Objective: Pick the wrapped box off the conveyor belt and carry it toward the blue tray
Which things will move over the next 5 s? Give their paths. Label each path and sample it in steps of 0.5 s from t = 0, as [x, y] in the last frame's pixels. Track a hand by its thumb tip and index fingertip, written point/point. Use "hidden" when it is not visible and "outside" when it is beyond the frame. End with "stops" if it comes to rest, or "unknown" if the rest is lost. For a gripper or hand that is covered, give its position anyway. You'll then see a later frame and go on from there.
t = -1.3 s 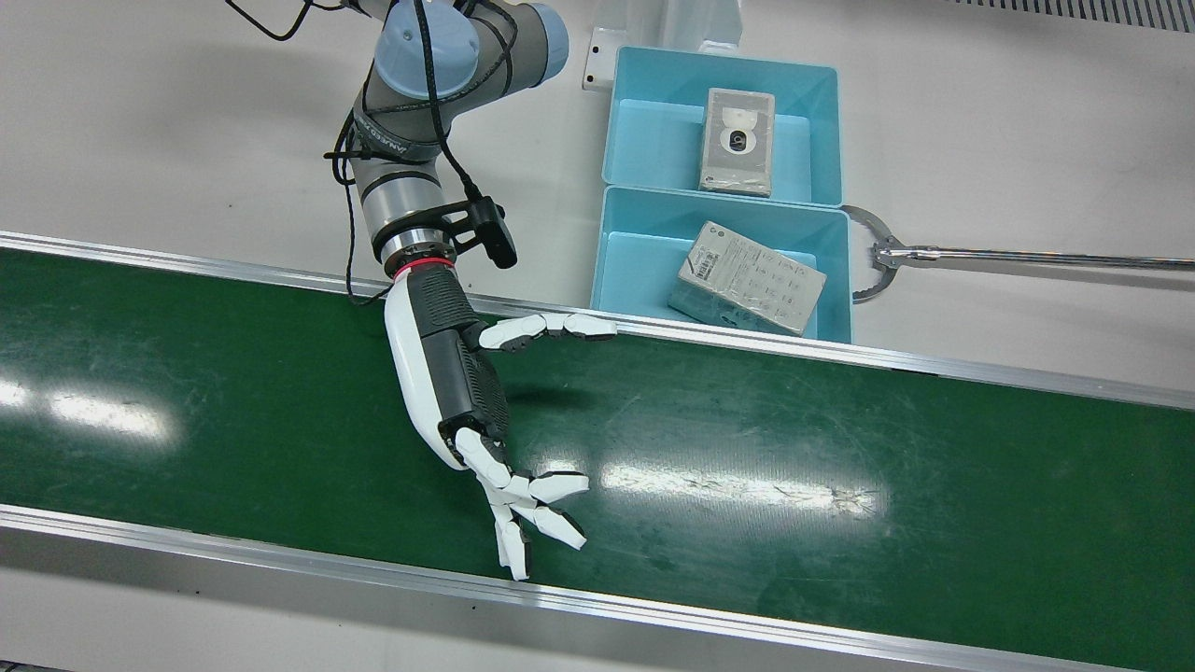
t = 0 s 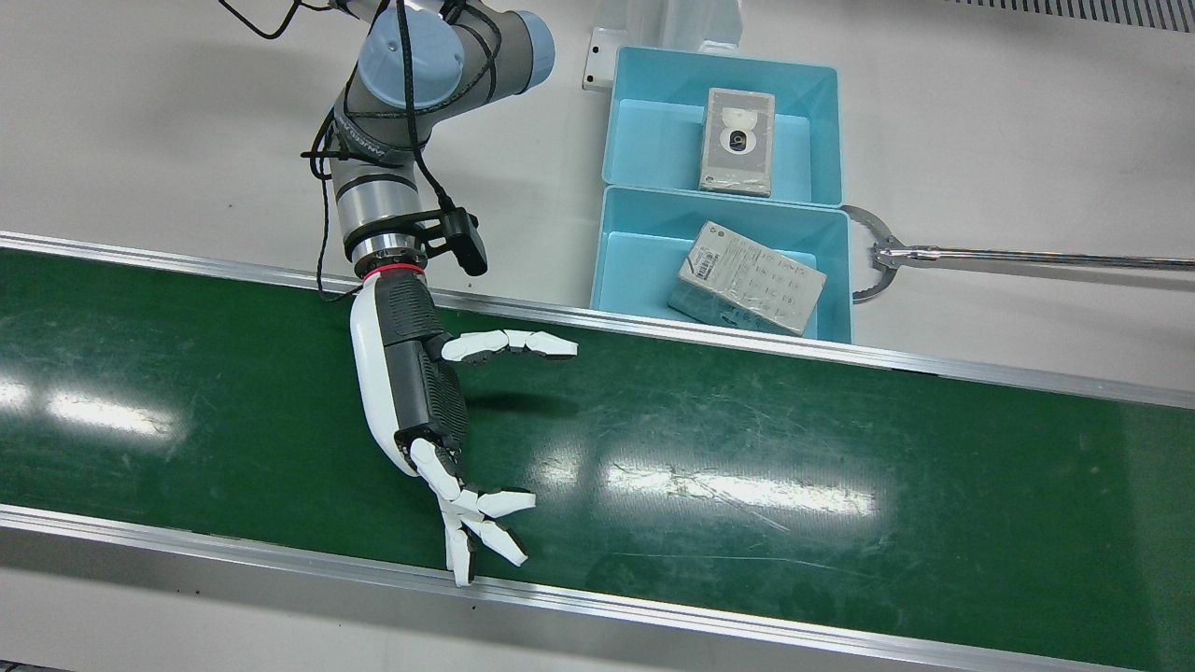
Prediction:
white plastic-wrapped box: hidden hidden hidden [1193, 513] [1162, 499] [1105, 489] [1042, 479] [978, 469] [908, 458] [837, 448] [768, 439]
white five-fingered robot hand: [577, 349]/[534, 500] [579, 348]/[537, 500] [581, 348]/[539, 499] [583, 347]/[541, 498] [559, 353]/[512, 495] [555, 352]/[507, 502] [556, 348]/[508, 510] [556, 344]/[510, 519] [555, 342]/[509, 519] [561, 339]/[516, 514] [576, 333]/[536, 506]

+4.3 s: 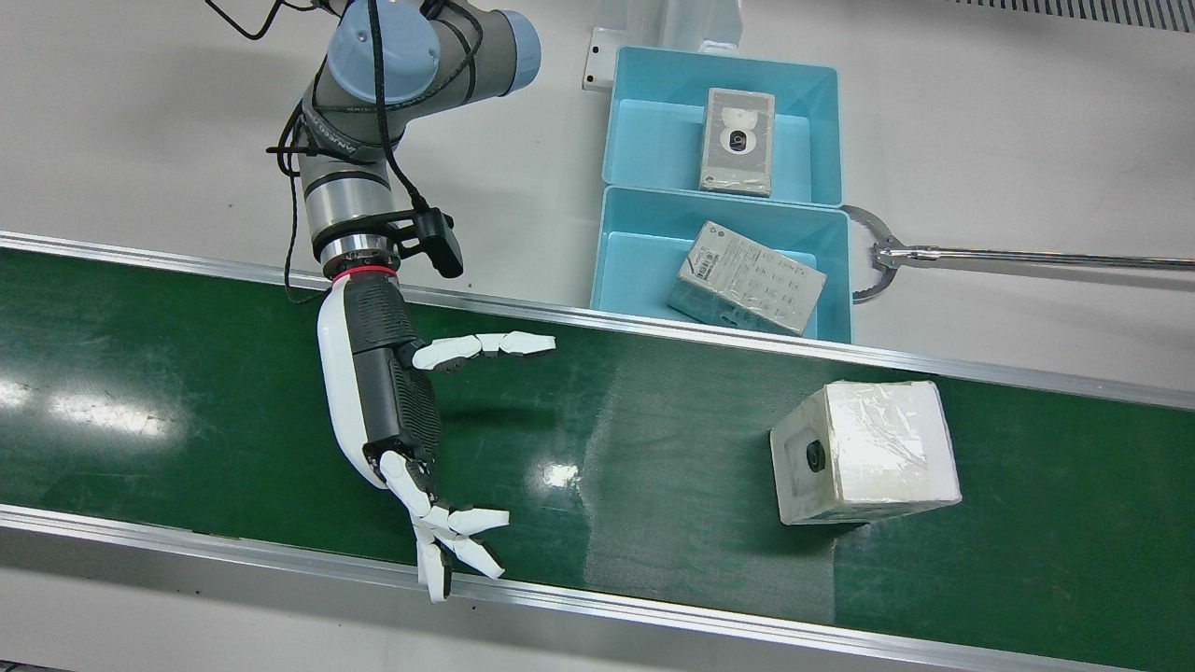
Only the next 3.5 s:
white plastic-wrapped box: [864, 452] [796, 442] [724, 433] [647, 422] [584, 413] [581, 373] [638, 283] [694, 193]
white five-fingered robot hand: [555, 342]/[508, 517] [570, 336]/[528, 509] [581, 332]/[542, 503] [585, 331]/[549, 499] [590, 332]/[554, 488] [604, 302]/[581, 437] [630, 222]/[641, 338] [656, 142]/[702, 239]

